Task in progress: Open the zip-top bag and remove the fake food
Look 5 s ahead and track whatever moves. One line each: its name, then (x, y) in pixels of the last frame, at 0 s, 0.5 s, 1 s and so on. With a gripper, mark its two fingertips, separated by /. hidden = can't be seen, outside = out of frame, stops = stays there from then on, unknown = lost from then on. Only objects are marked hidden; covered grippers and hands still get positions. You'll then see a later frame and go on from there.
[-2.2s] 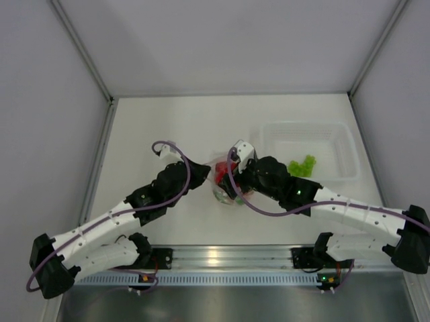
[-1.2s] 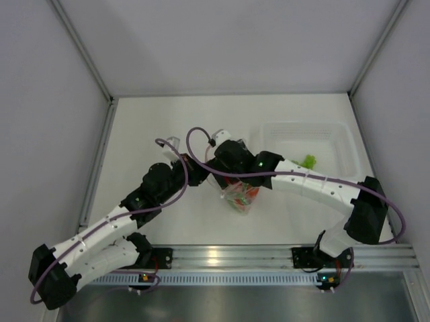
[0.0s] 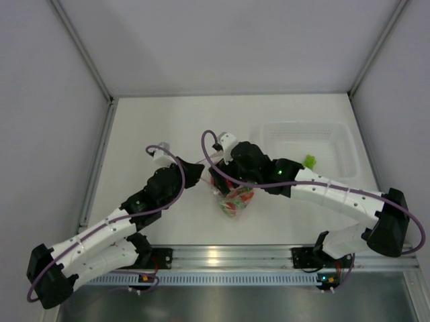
clear zip-top bag with fake vegetables: (229, 184) (234, 176) (237, 173) (232, 174) (227, 177) (226, 179) (223, 177) (218, 173) (221, 182) (220, 187) (219, 190)
red fake fruit: (222, 178) (232, 170) (234, 165) (228, 167) (221, 171) (221, 173) (219, 171) (216, 169) (217, 175) (216, 179) (214, 181)
robot's left gripper: (201, 165)/(201, 165) (209, 170)/(209, 170) (218, 175)/(218, 175) (218, 177)/(218, 177) (213, 177)/(213, 177) (210, 180)/(210, 180) (211, 182)/(211, 182) (201, 173)/(201, 173) (192, 168)/(192, 168) (203, 168)/(203, 168) (193, 165)/(193, 165)
robot's right gripper: (216, 182)/(233, 166) (223, 163)/(245, 156) (225, 155)/(249, 152) (220, 158)/(244, 157) (213, 160)/(236, 161) (217, 158)/(239, 165) (222, 157)/(244, 164) (208, 160)/(231, 159) (208, 184)/(225, 170) (217, 194)/(225, 172) (207, 197)/(214, 176)

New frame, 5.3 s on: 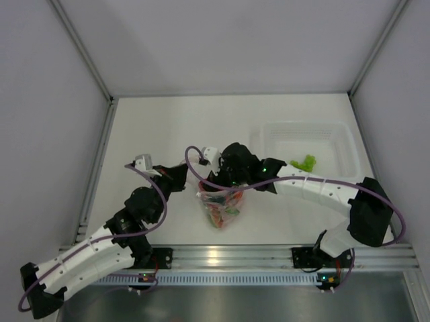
clear zip-top bag with fake vegetables: (218, 193) (222, 181) (222, 171) (208, 166) (207, 167) (217, 169) (226, 172) (227, 177) (229, 182) (231, 186) (233, 184)
red fake fruit: (213, 183) (219, 175) (222, 167) (214, 161) (215, 162) (224, 165) (233, 168) (229, 166) (229, 174) (231, 181) (232, 180)
robot's left gripper: (186, 163)/(186, 163) (196, 158)/(196, 158) (210, 153)/(210, 153) (198, 136)/(198, 136) (216, 156)/(216, 156) (227, 166)/(227, 166) (220, 166)/(220, 166) (208, 156)/(208, 156) (206, 155)/(206, 155) (214, 161)/(214, 161) (211, 161)/(211, 161)
robot's right gripper: (208, 200)/(217, 181) (209, 179)/(225, 165) (211, 166)/(231, 154) (198, 149)/(219, 145) (195, 159)/(213, 157) (210, 158)/(229, 161) (218, 165)/(237, 165) (217, 174)/(236, 169) (220, 184)/(235, 172) (218, 195)/(228, 177) (223, 192)/(234, 172)

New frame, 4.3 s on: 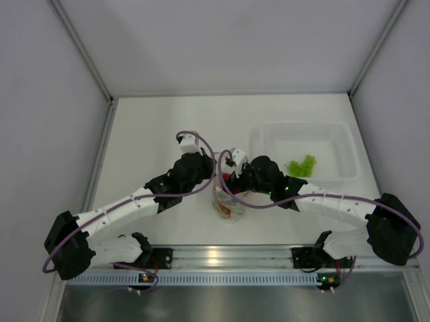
clear zip-top bag with fake vegetables: (230, 187) (232, 185) (234, 183) (236, 184) (234, 184) (227, 181) (224, 180) (225, 180) (226, 181) stops
red fake fruit: (230, 182) (231, 181) (232, 179) (234, 179) (233, 178) (226, 176) (222, 175) stops
robot's left gripper: (213, 160)/(213, 160) (211, 162)/(211, 162) (208, 159)/(208, 159) (213, 161)/(213, 161) (213, 165)/(213, 165) (201, 165)/(201, 165) (201, 167)/(206, 167) (207, 172)/(216, 174) (210, 173)/(215, 174) (207, 168)/(207, 168) (207, 167)/(207, 167)
robot's right gripper: (219, 194)/(230, 177) (221, 193)/(230, 174) (226, 189)/(238, 170) (226, 189)/(239, 170) (224, 184)/(238, 167) (214, 183)/(225, 164) (215, 186)/(225, 165) stops

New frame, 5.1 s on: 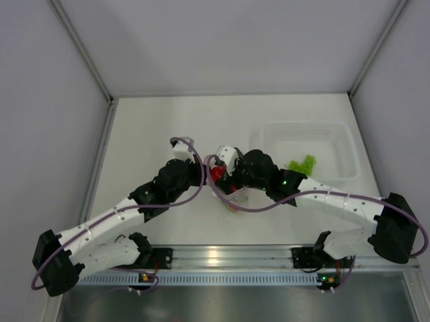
clear zip-top bag with fake vegetables: (228, 182) (228, 179) (227, 177) (228, 175) (229, 173) (225, 172) (231, 177) (231, 178) (228, 172) (232, 165) (227, 167)
red fake fruit: (220, 176) (221, 172) (223, 168) (224, 165) (223, 163) (219, 164) (225, 168) (225, 167) (220, 158) (223, 151) (220, 154)
robot's right gripper: (217, 187)/(228, 167) (213, 178)/(227, 160) (216, 177)/(231, 160) (217, 168)/(235, 153) (216, 172)/(230, 154) (215, 176)/(225, 156) (219, 178)/(232, 159) (221, 176)/(236, 159) (213, 165)/(230, 151) (214, 157)/(234, 148) (211, 162)/(230, 151)

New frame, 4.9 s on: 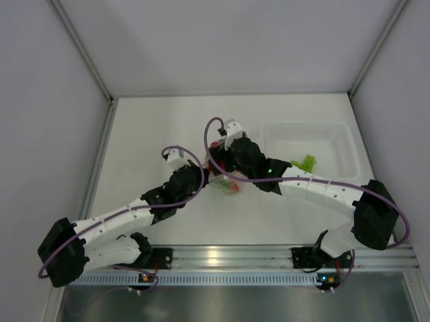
clear zip-top bag with fake vegetables: (227, 167) (226, 167) (224, 167) (225, 172) (226, 172) (220, 171) (214, 173) (213, 177) (216, 175) (220, 175) (222, 176)
red fake fruit: (219, 154) (220, 157) (219, 160) (219, 167) (221, 165) (212, 163) (206, 163) (204, 165) (207, 169) (212, 170) (216, 168)
robot's left gripper: (206, 171)/(206, 171) (206, 166)/(206, 166) (200, 161)/(200, 161) (205, 166)/(205, 166) (208, 164)/(208, 164) (199, 164)/(199, 164) (193, 165)/(193, 165) (193, 170)/(193, 170) (188, 172)/(188, 172) (200, 171)/(200, 171) (206, 170)/(206, 170)
robot's right gripper: (210, 160)/(229, 150) (213, 164)/(231, 153) (211, 168)/(227, 154) (214, 177)/(227, 159) (216, 174)/(230, 158) (206, 173)/(218, 155) (199, 170)/(215, 156) (197, 174)/(213, 159) (197, 182)/(207, 162) (207, 181)/(220, 163) (211, 176)/(226, 161)

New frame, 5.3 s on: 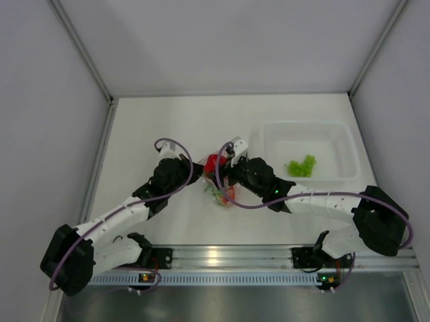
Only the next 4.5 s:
clear zip-top bag with fake vegetables: (220, 177) (219, 178) (217, 180) (215, 183) (217, 182) (220, 177) (229, 178) (232, 178) (231, 180) (229, 183)
red fake fruit: (215, 165) (209, 163) (202, 166) (200, 170) (204, 173) (210, 173) (215, 178) (218, 173) (219, 166) (216, 162)
robot's left gripper: (204, 168)/(204, 168) (206, 170)/(206, 170) (196, 176)/(196, 176) (193, 181)/(193, 181) (193, 180)/(193, 180) (202, 175)/(202, 175) (207, 179)/(207, 179) (213, 177)/(213, 177) (214, 173)/(214, 173) (210, 172)/(210, 172)
robot's right gripper: (209, 171)/(225, 158) (205, 168)/(223, 157) (196, 176)/(211, 161) (194, 181)/(208, 167) (197, 183)/(210, 166) (208, 185)/(220, 165) (211, 189)/(220, 168) (213, 184)/(224, 163) (212, 175)/(228, 159) (207, 170)/(225, 157)

